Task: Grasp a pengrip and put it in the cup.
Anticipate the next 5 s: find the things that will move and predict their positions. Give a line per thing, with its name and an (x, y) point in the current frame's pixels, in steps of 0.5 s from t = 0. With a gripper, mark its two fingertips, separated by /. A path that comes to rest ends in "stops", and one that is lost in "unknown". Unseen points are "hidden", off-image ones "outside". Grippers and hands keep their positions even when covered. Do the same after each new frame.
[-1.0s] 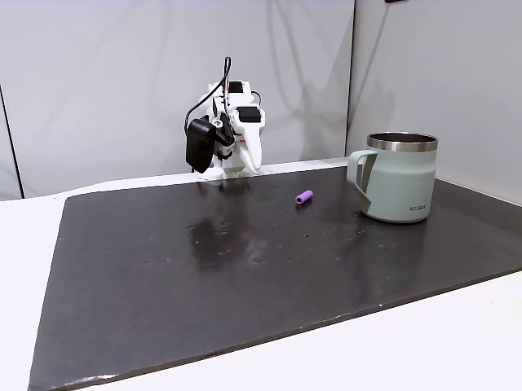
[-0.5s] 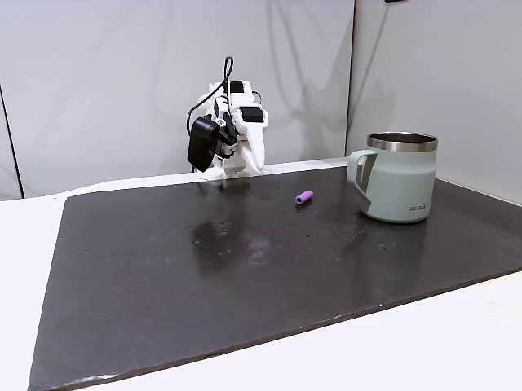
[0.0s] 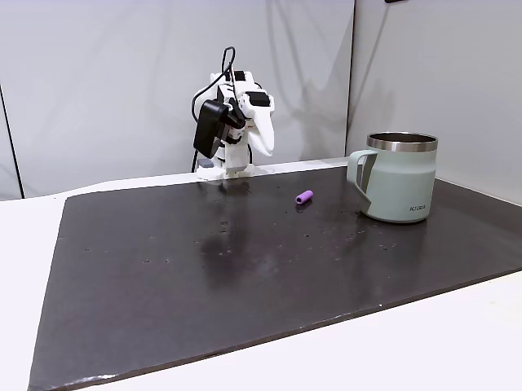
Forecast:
purple pen grip: (304, 197) (304, 197) (304, 197) (304, 197) (304, 197) (305, 190) (309, 172) (322, 139) (347, 108) (377, 101) (400, 101)
white robot gripper: (268, 156)/(272, 153) (283, 152)/(286, 151) (286, 167)/(298, 168) (290, 182)/(310, 185) (292, 195)/(316, 199) (296, 192)/(317, 196) (301, 173)/(315, 177) (316, 139)/(327, 143) (341, 107)/(353, 110) (370, 101)/(383, 103) (394, 103)/(407, 103)

